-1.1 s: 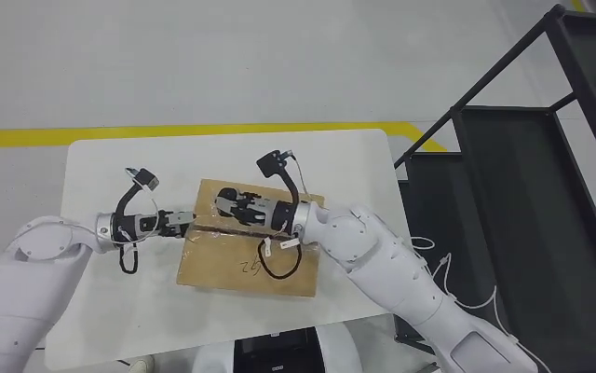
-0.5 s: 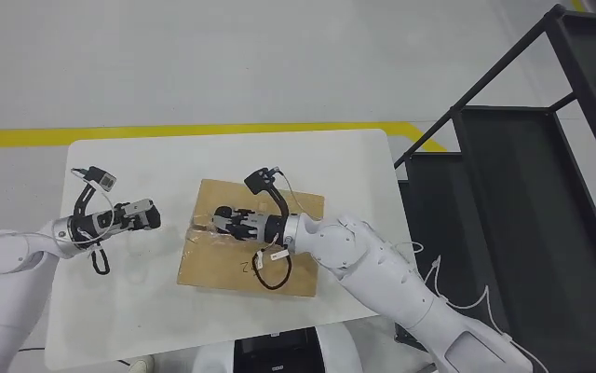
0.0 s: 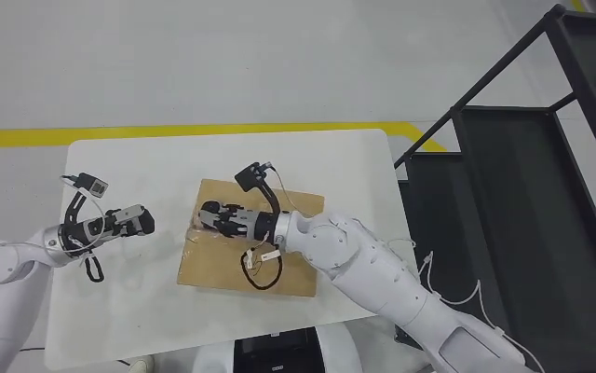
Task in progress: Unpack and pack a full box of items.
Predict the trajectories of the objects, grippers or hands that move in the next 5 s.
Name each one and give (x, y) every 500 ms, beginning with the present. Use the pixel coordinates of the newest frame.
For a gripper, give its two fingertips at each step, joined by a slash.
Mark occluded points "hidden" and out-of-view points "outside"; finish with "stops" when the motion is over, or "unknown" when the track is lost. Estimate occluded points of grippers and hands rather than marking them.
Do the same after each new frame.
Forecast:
robot's right gripper: (199, 214)/(199, 214) (211, 207)/(212, 207) (211, 200)/(211, 200) (205, 214)/(205, 214) (198, 224)/(199, 224) (178, 243)/(209, 214) (190, 237)/(221, 216) (171, 244)/(204, 225) (157, 244)/(192, 226) (200, 226)/(225, 214) (204, 225)/(230, 217)

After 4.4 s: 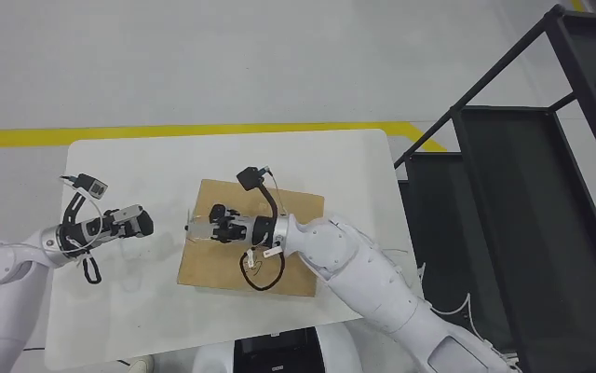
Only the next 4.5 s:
robot's left gripper: (157, 219)/(138, 208) (157, 219)/(139, 208) (160, 220)/(143, 209) (160, 219)/(143, 208) (163, 219)/(148, 208) (163, 219)/(148, 208) (165, 219)/(151, 208) (166, 219)/(153, 208) (168, 219)/(156, 208) (169, 217)/(157, 205)
robot's right gripper: (188, 230)/(213, 216) (206, 225)/(234, 218) (219, 238)/(240, 231) (222, 234)/(237, 227) (264, 227)/(275, 228) (267, 237)/(270, 230) (278, 238)/(290, 235) (293, 247)/(296, 235) (298, 238)/(307, 236) (340, 249)/(326, 222)

